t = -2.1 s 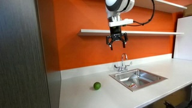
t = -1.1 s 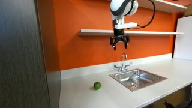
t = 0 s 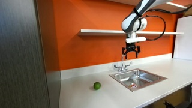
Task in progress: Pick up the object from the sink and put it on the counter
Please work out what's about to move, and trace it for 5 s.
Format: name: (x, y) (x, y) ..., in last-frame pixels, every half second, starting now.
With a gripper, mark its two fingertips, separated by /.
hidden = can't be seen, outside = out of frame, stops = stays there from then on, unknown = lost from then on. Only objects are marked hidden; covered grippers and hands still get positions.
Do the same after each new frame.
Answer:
gripper: (136, 58)/(127, 59) (137, 65)/(128, 66) (138, 72)/(129, 73) (139, 76)/(130, 77) (138, 80)/(129, 81) (137, 82)/(129, 83) (138, 83)/(129, 84) (138, 83)/(129, 84) (138, 85)/(129, 86) (138, 87)/(130, 88) (135, 88)/(133, 88)

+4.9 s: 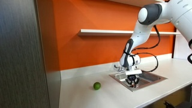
snack bag: (134, 87) (134, 87) (132, 85) (129, 81) (128, 77) (126, 73) (125, 76) (125, 80) (124, 84) (122, 87) (123, 89)
gripper: (135, 88)/(133, 88) (134, 89)/(134, 89) (132, 86)/(132, 86) (129, 79)/(129, 79) (128, 75)/(128, 75) (127, 72)/(126, 72) (127, 72)/(127, 72) (126, 77)/(126, 77) (125, 82)/(125, 82) (124, 86)/(124, 86) (124, 88)/(123, 89)

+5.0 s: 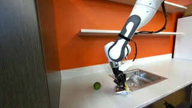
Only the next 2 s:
gripper: (124, 88)/(123, 89) (125, 84)/(121, 89) (124, 79)/(118, 84) (125, 75)/(118, 79) (129, 71)/(120, 74)

